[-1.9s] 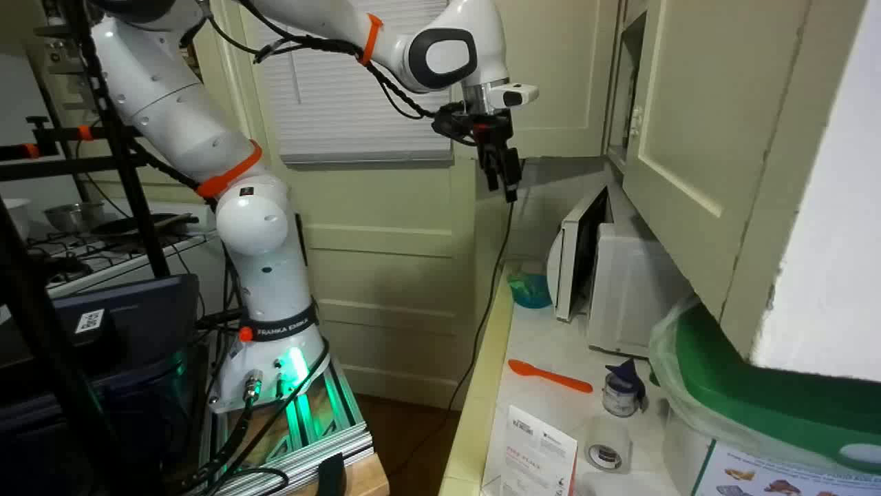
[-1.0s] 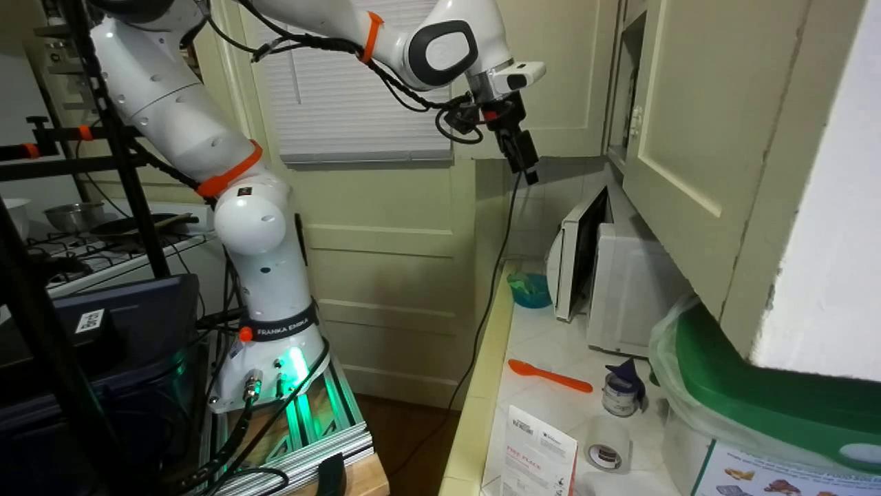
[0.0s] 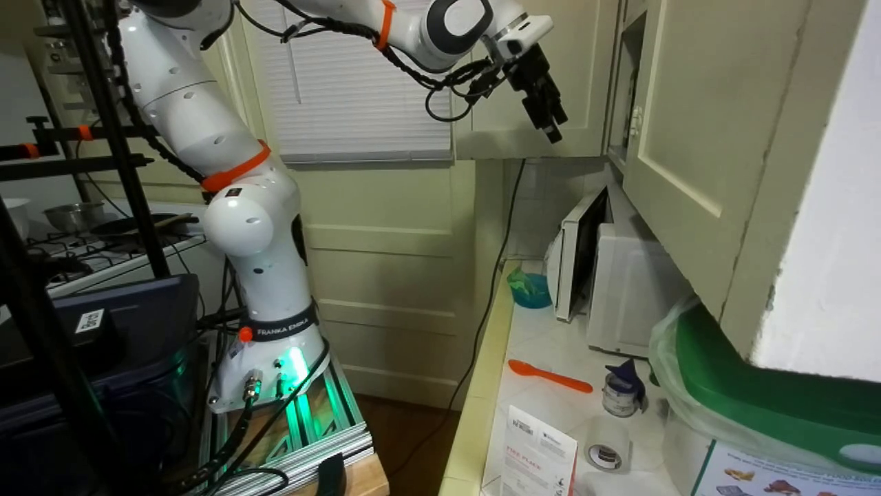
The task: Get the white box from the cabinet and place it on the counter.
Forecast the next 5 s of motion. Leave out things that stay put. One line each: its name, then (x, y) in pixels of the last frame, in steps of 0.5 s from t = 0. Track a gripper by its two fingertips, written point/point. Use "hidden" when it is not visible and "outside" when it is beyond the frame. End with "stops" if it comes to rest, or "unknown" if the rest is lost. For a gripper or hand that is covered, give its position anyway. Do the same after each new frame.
gripper: (558, 141)/(563, 124) (559, 138)/(568, 119) (575, 131)/(595, 105) (583, 134)/(611, 105) (591, 132)/(620, 102) (594, 133)/(623, 103) (610, 134)/(644, 102) (618, 134)/(653, 104) (637, 128)/(659, 108) (650, 122)/(662, 111) (633, 137)/(664, 109)

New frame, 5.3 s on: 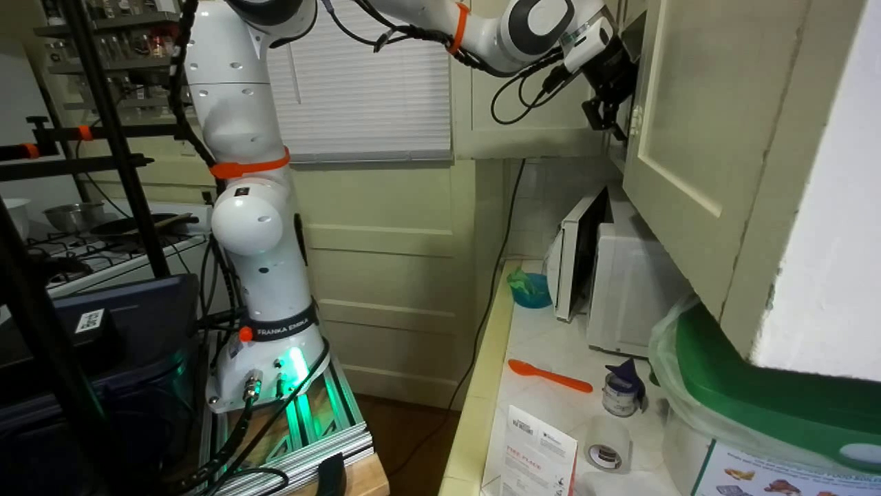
gripper: (624, 139)/(658, 108) (617, 136)/(650, 105) (610, 135)/(644, 103) (611, 138)/(646, 106) (612, 143)/(647, 112) (621, 140)/(656, 106) (625, 141)/(660, 108) (623, 143)/(659, 111) (628, 146)/(663, 117) (648, 149)/(671, 130) (655, 142)/(658, 140)

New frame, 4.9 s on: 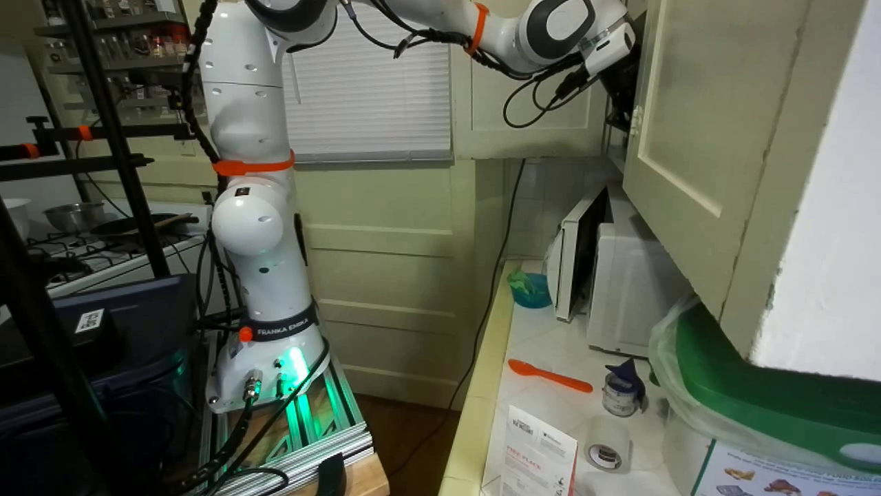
white and green tea box: hidden hidden (629, 130) (612, 138) (595, 147) (575, 156) (564, 165) (574, 200) (573, 251) (569, 305) (562, 350)
gripper: (655, 143)/(661, 138) (652, 140)/(652, 140) (644, 138)/(644, 138) (628, 139)/(628, 139) (600, 147)/(600, 147) (581, 157)/(581, 157) (572, 168)/(572, 168) (576, 198)/(576, 198) (573, 249)/(573, 249) (568, 304)/(568, 304) (554, 348)/(554, 348)

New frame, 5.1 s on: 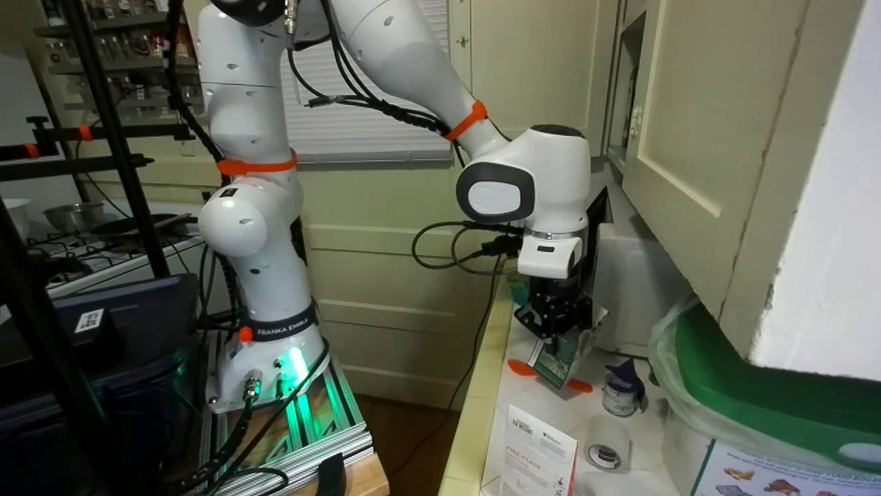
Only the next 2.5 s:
white and green tea box: (562, 355) (554, 379) (567, 379) (581, 378) stops
gripper: (552, 352)/(552, 352) (539, 380)/(539, 380) (536, 360)/(562, 351) (537, 301)/(575, 271) (527, 261)/(550, 231) (536, 227)/(547, 206)

